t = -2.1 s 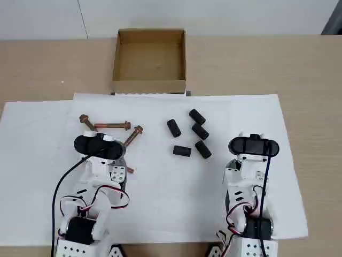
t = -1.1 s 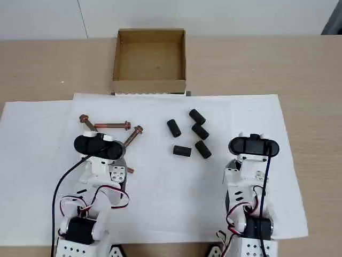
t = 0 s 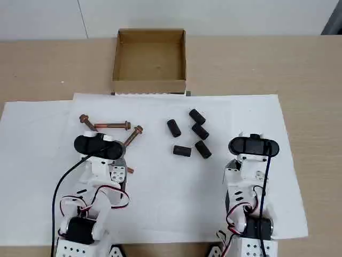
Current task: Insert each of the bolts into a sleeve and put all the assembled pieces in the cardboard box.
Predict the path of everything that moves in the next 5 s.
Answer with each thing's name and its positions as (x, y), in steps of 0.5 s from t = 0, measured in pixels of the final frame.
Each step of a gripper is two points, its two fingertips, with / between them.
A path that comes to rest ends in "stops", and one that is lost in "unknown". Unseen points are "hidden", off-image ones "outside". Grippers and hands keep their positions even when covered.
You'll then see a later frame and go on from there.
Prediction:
left gripper: (115, 142)/(120, 143) (115, 142)/(120, 143) (115, 142)/(120, 143) (114, 142)/(119, 143) (107, 140)/(112, 140) (98, 130)/(104, 131) (90, 118)/(96, 118) (91, 117)/(97, 118) (93, 117)/(98, 117) (94, 118)/(100, 118) (92, 123)/(97, 124)
right gripper: (235, 159)/(241, 158) (235, 159)/(241, 158) (235, 159)/(241, 158) (235, 159)/(241, 158) (235, 159)/(241, 158) (235, 159)/(241, 158) (235, 157)/(241, 157) (235, 154)/(241, 153) (236, 149)/(242, 149) (235, 139)/(241, 139) (223, 134)/(231, 131)

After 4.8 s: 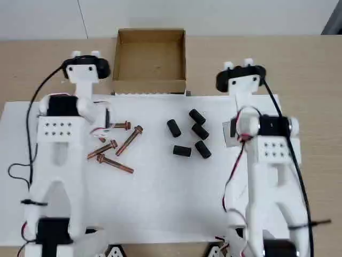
black sleeve: (203, 149) (203, 149) (203, 149) (203, 149) (203, 150) (204, 150) (215, 140) (229, 140) (230, 142) (230, 143) (229, 145)
left gripper: (93, 120)/(98, 120) (89, 128)/(94, 129) (88, 133)/(93, 134) (90, 133)/(94, 135) (92, 133)/(96, 135) (94, 133)/(98, 135) (97, 129)/(102, 131) (115, 124)/(121, 127) (122, 123)/(133, 130) (125, 124)/(138, 133) (126, 125)/(140, 135)
right gripper: (231, 131)/(238, 130) (211, 137)/(220, 133) (198, 144)/(210, 137) (197, 148)/(211, 140) (198, 149)/(209, 142) (198, 150)/(208, 144) (209, 141)/(219, 135) (224, 140)/(234, 136) (224, 142)/(234, 137) (224, 143)/(234, 139) (223, 145)/(234, 140)

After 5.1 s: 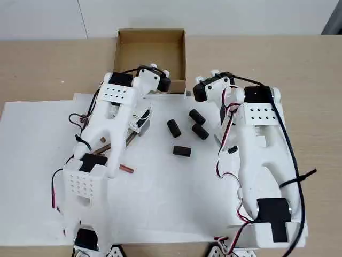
copper bolt: (129, 140) (128, 139) (128, 141) (128, 141) (129, 137) (131, 118) (130, 128) (130, 138) (132, 143) (137, 141) (145, 144)
left gripper: (126, 125)/(140, 135) (125, 125)/(138, 134) (123, 132)/(135, 142) (128, 133)/(136, 140) (131, 130)/(136, 134) (131, 110)/(137, 113) (129, 120)/(135, 121) (127, 128)/(135, 129) (126, 134)/(135, 133) (125, 133)/(135, 131) (132, 137)/(144, 133)
right gripper: (223, 145)/(234, 140) (223, 145)/(234, 140) (223, 143)/(234, 139) (223, 143)/(234, 139) (224, 144)/(234, 139) (228, 144)/(239, 140) (230, 160)/(241, 155) (221, 158)/(232, 154) (189, 163)/(199, 157) (164, 170)/(174, 162) (163, 170)/(173, 162)

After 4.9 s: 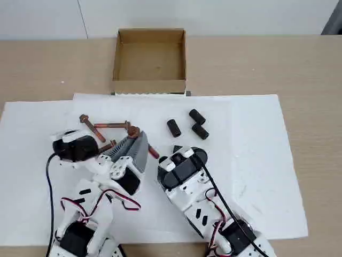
copper bolt: (144, 143) (150, 147) (159, 154) (168, 164) (169, 168) (170, 170) hidden hidden hidden hidden (172, 62)
left gripper: (131, 136)/(143, 132) (136, 139)/(148, 134) (146, 145)/(157, 143) (154, 154)/(165, 158) (149, 154)/(166, 168) (143, 152)/(163, 171) (123, 146)/(133, 153) (114, 144)/(120, 145) (111, 143)/(116, 143) (105, 139)/(110, 140) (105, 139)/(110, 140)
right gripper: (163, 170)/(173, 162) (164, 169)/(173, 161) (164, 170)/(173, 162) (166, 173)/(175, 165) (166, 173)/(175, 165) (166, 173)/(175, 165) (177, 167)/(187, 161) (185, 151)/(196, 146) (182, 108)/(193, 102) (172, 72)/(182, 66) (168, 66)/(177, 59)

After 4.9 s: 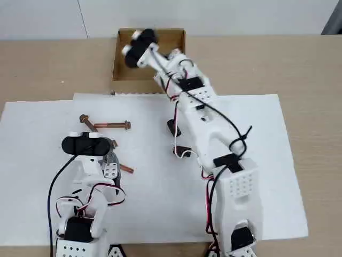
black sleeve: hidden hidden hidden hidden hidden (200, 131) (200, 131) (201, 131) (206, 116) hidden hidden
left gripper: (105, 139)/(110, 140) (105, 139)/(110, 140) (105, 139)/(110, 140) (105, 139)/(110, 140) (105, 139)/(110, 140) (105, 139)/(110, 140) (105, 139)/(110, 140) (105, 139)/(110, 140) (105, 139)/(110, 140) (103, 138)/(108, 138) (100, 132)/(106, 133)
right gripper: (168, 66)/(177, 59) (167, 67)/(178, 58) (166, 68)/(180, 56) (171, 80)/(186, 68) (181, 100)/(195, 90) (190, 120)/(205, 111) (191, 131)/(206, 122) (195, 132)/(205, 126) (200, 117)/(210, 112) (212, 134)/(223, 128) (226, 156)/(237, 152)

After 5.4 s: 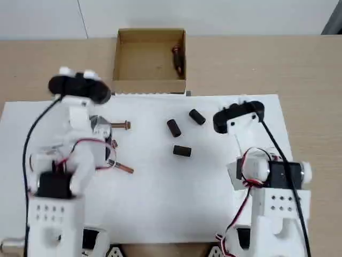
copper bolt: (113, 125) (113, 125) (113, 125) (113, 125) (113, 125) (113, 125) (113, 124) hidden hidden (135, 118) (137, 130)
copper bolt: hidden hidden hidden (92, 128) (90, 131) (87, 134) (85, 137) (85, 137) hidden hidden hidden
left gripper: (96, 116)/(101, 116) (102, 117)/(106, 122) (109, 117)/(112, 128) (116, 118)/(117, 134) (117, 119)/(118, 132) (118, 121)/(119, 129) (121, 119)/(123, 125) (134, 109)/(137, 115) (137, 102)/(142, 107) (135, 110)/(143, 113) (134, 121)/(142, 122)
right gripper: (237, 169)/(248, 165) (239, 168)/(250, 164) (241, 166)/(252, 162) (243, 164)/(254, 161) (243, 164)/(254, 161) (243, 164)/(254, 161) (242, 164)/(253, 160) (235, 161)/(246, 156) (234, 154)/(246, 152) (220, 147)/(232, 145) (203, 143)/(214, 140)

